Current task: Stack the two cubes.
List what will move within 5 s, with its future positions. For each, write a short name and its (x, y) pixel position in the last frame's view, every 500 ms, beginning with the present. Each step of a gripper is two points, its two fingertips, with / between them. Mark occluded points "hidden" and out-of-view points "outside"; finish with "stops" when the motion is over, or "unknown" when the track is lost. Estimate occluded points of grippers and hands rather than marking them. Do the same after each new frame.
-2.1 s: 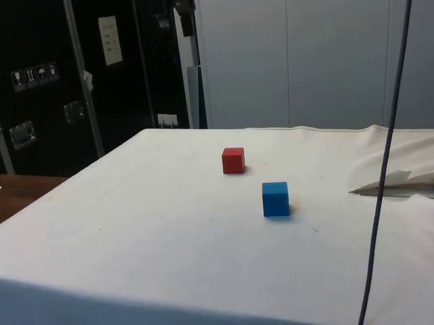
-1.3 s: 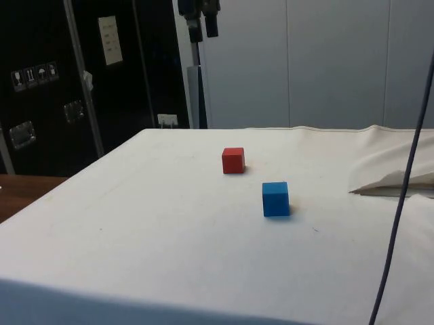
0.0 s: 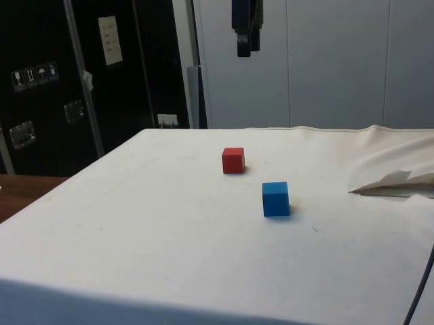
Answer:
robot gripper: (244, 55)/(254, 49) (250, 79)/(259, 71) (253, 103)/(261, 92) (255, 121)/(263, 108) (261, 140)/(268, 125) (267, 158)/(271, 142) (269, 173)/(272, 156) (272, 188)/(275, 171) (274, 200)/(276, 184) (276, 209)/(277, 194) (275, 207)/(275, 192)

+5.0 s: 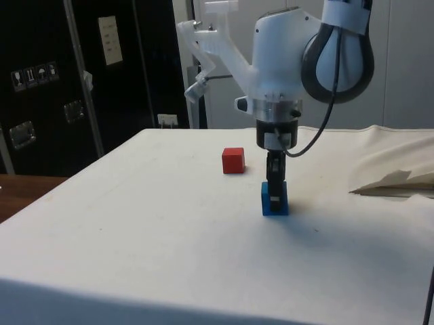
blue cube: (275, 198) (266, 181) (257, 164) (245, 146) (232, 129) (224, 114) (221, 102) (224, 99) (224, 96) (226, 99) (228, 105)
robot gripper: (275, 208)/(276, 193) (267, 191)/(268, 177) (257, 173)/(259, 161) (244, 155)/(247, 144) (230, 137)/(234, 126) (222, 122)/(227, 113) (219, 110)/(225, 101) (222, 106)/(227, 98) (222, 103)/(228, 95) (224, 107)/(229, 99) (226, 112)/(231, 104)

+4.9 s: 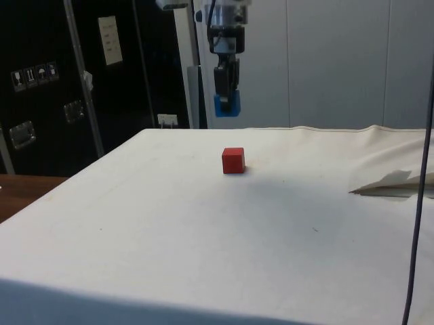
blue cube: (227, 104) (229, 111) (231, 118) (231, 125) (229, 130) (230, 137) (232, 140) stops
robot gripper: (225, 110)/(231, 103) (227, 118)/(233, 110) (228, 125)/(234, 117) (228, 133)/(234, 124) (226, 138)/(232, 130) (227, 144)/(234, 136) (229, 148)/(235, 139) (229, 148)/(235, 139) (226, 145)/(235, 134) (223, 133)/(232, 122) (219, 119)/(229, 108)

